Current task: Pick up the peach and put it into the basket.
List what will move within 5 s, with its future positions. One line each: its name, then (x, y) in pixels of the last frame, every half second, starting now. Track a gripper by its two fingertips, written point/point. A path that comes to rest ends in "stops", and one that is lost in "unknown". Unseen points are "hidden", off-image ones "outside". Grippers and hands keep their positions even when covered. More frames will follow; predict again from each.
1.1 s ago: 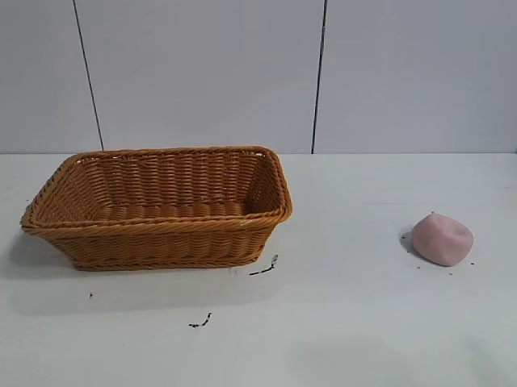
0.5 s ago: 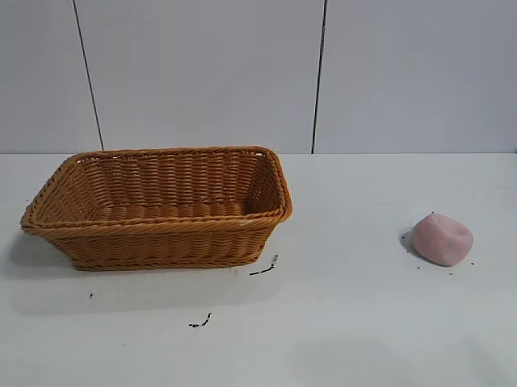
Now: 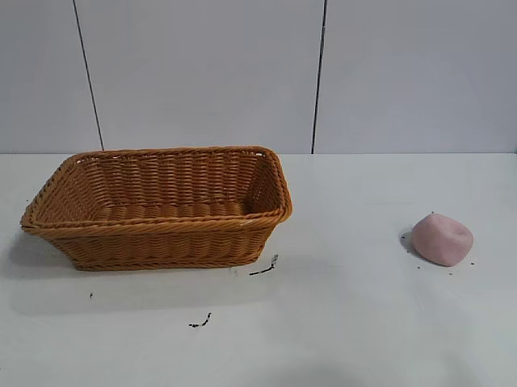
pink peach: (442, 239) (442, 239) (442, 239) (442, 237) (447, 185) (447, 131) (359, 69) (217, 130) (195, 186) (179, 208) (182, 209)
black gripper: outside outside (440, 181)/(509, 179) (406, 237)/(478, 235) (422, 186)/(471, 179) (434, 133)/(460, 123) (345, 70)/(373, 60) (206, 133)/(229, 123) (183, 178)/(217, 163) (182, 151)/(246, 132) (288, 101)/(350, 92)

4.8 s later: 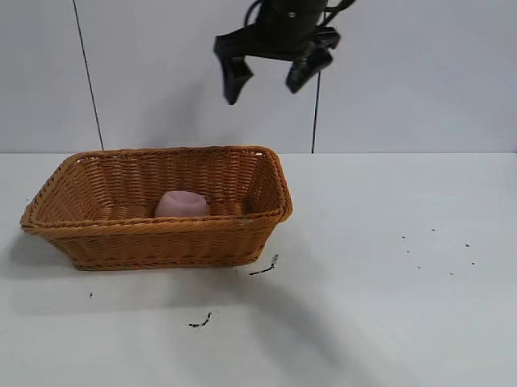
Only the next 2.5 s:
black gripper: (231, 104)/(292, 92) (374, 97)/(437, 94) (411, 80)/(479, 83) (420, 57)/(492, 60) outside outside

